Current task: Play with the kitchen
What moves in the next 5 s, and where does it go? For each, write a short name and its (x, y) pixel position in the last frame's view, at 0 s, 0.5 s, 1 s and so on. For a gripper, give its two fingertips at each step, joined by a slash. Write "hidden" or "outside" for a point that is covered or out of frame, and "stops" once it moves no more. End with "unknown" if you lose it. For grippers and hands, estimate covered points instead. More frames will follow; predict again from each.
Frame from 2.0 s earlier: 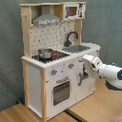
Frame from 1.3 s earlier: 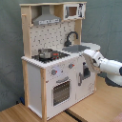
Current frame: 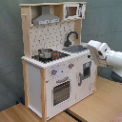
gripper: (85, 47)/(88, 55) (89, 44)/(92, 53) (92, 44)/(96, 53) (94, 44)/(98, 54) (93, 43)/(98, 53) (88, 37)/(94, 47) (84, 30)/(89, 41) (79, 26)/(84, 37) (75, 23)/(80, 34) (71, 25)/(77, 35) (69, 30)/(75, 39)

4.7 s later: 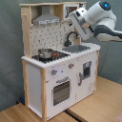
gripper: (70, 26)/(76, 36) (68, 32)/(75, 41) (67, 35)/(75, 43) (66, 38)/(74, 45) (65, 41)/(73, 47) (64, 44)/(72, 49) (63, 45)/(71, 50) (63, 45)/(71, 50) (62, 45)/(70, 50) (61, 45)/(69, 50) (59, 46)/(67, 51)

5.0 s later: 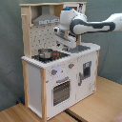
small silver pot: (46, 54) (46, 54) (46, 54) (46, 54) (46, 54) (46, 54) (46, 54) (47, 54) (50, 53) (55, 48) (60, 44)
gripper: (59, 46)/(67, 51) (56, 48)/(64, 52) (54, 49)/(62, 53) (52, 48)/(60, 52) (51, 49)/(59, 53) (50, 52)/(58, 55) (50, 52)/(58, 55) (54, 54)/(54, 54) (56, 52)/(56, 52) (61, 45)/(61, 45) (65, 40)/(65, 40)

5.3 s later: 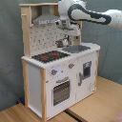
small silver pot: (63, 43) (67, 43) (69, 45) (70, 47) (71, 48) (72, 46) (74, 45) (75, 44) (75, 43) (79, 45) (81, 47)
gripper: (69, 40)/(69, 40) (72, 41)/(72, 41) (74, 42)/(74, 42) (75, 44)/(75, 44) (76, 45)/(76, 45) (77, 45)/(77, 45) (79, 43)/(79, 43) (79, 42)/(79, 42) (80, 42)/(80, 42) (84, 44)/(84, 44) (86, 46)/(86, 46)

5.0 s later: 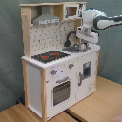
small silver pot: (81, 47) (80, 47) (77, 49) (75, 50) stops
gripper: (86, 46)/(86, 46) (84, 46)/(84, 46) (82, 49)/(82, 49) (79, 50)/(79, 50) (74, 48)/(81, 52) (72, 47)/(79, 51) (72, 44)/(79, 47) (72, 41)/(80, 45) (73, 39)/(81, 43) (72, 36)/(81, 40) (71, 32)/(80, 37)

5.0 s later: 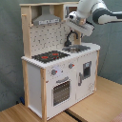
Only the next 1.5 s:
gripper: (71, 32)/(80, 37) (69, 30)/(78, 36) (69, 27)/(78, 33) (70, 25)/(80, 32)

